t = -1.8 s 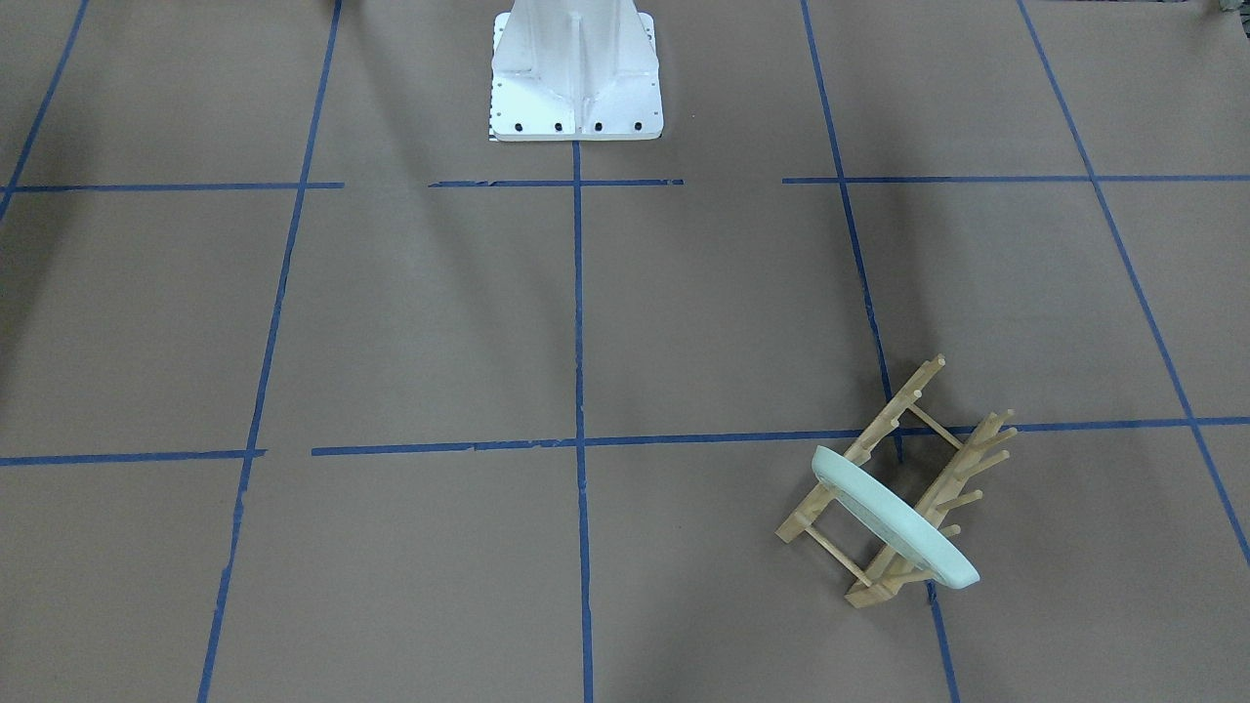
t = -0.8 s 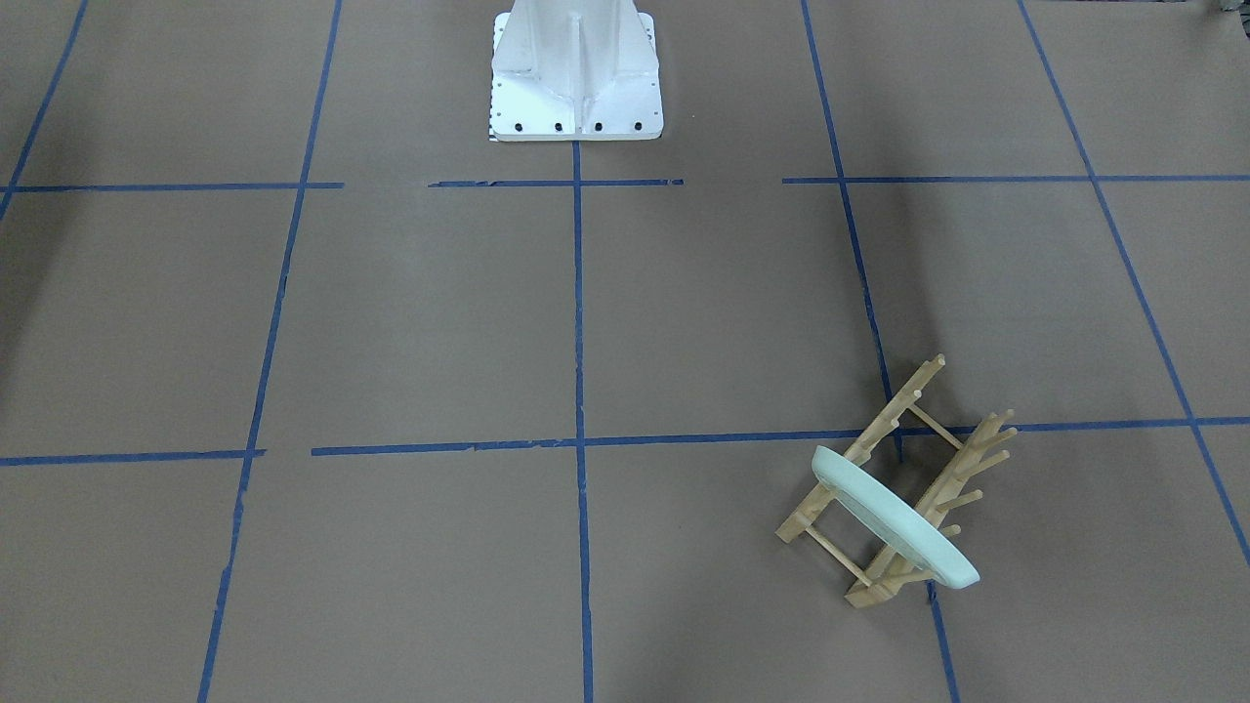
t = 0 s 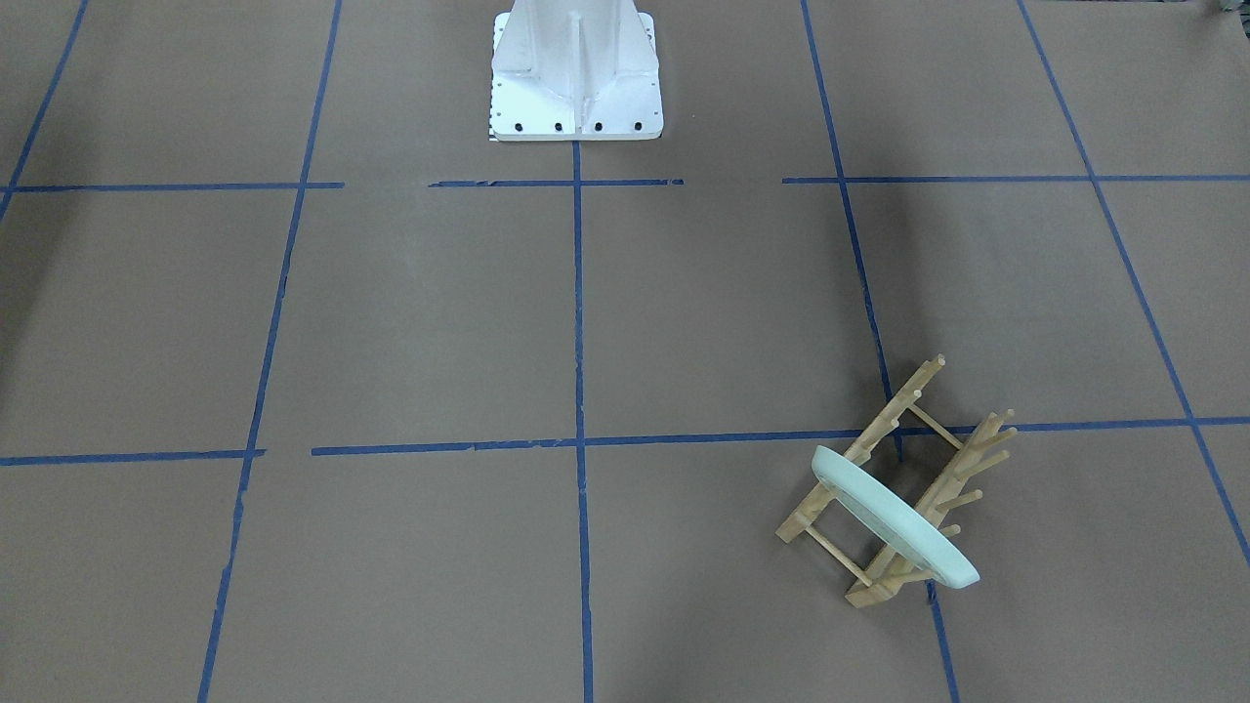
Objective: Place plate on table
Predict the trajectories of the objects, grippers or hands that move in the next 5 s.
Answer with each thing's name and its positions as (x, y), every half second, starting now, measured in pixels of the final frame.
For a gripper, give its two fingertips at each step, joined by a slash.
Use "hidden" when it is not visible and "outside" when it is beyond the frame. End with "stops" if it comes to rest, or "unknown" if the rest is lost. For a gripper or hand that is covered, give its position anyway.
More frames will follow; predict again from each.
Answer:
pale green plate: (895, 516) (895, 516) (895, 516) (895, 516) (895, 516) (895, 516) (898, 510) (908, 494) (853, 434) (750, 340) (735, 298)
robot's left gripper: outside (1242, 327)/(1205, 326) (1099, 420)/(1068, 435) (1012, 483)/(1002, 504) (926, 500)/(924, 531) (912, 509)/(910, 534) (901, 525)/(901, 527) (931, 495)/(931, 496) (834, 407)/(833, 408) (704, 351)/(703, 352) (671, 330)/(669, 331)

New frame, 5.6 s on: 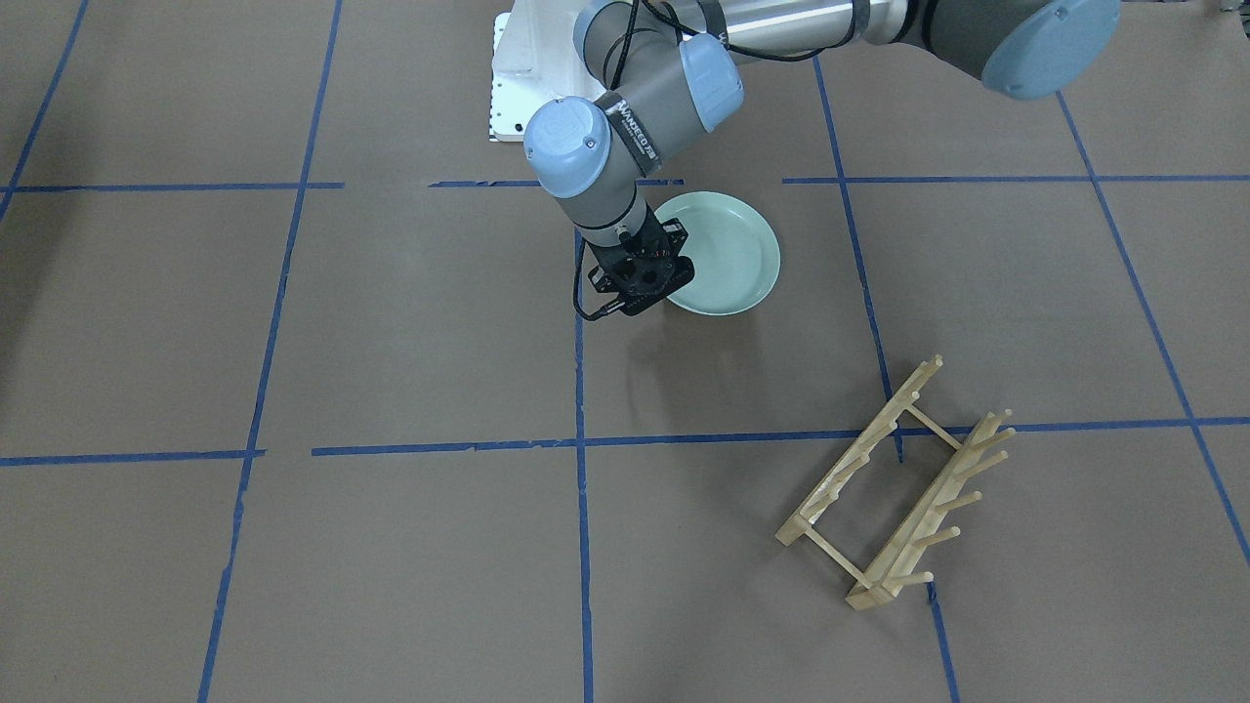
robot's left gripper: (653, 285)/(652, 286) (648, 278)/(647, 279) (674, 275)/(634, 296) (847, 322)/(765, 345) (1218, 349)/(1122, 352) outside outside outside outside outside outside

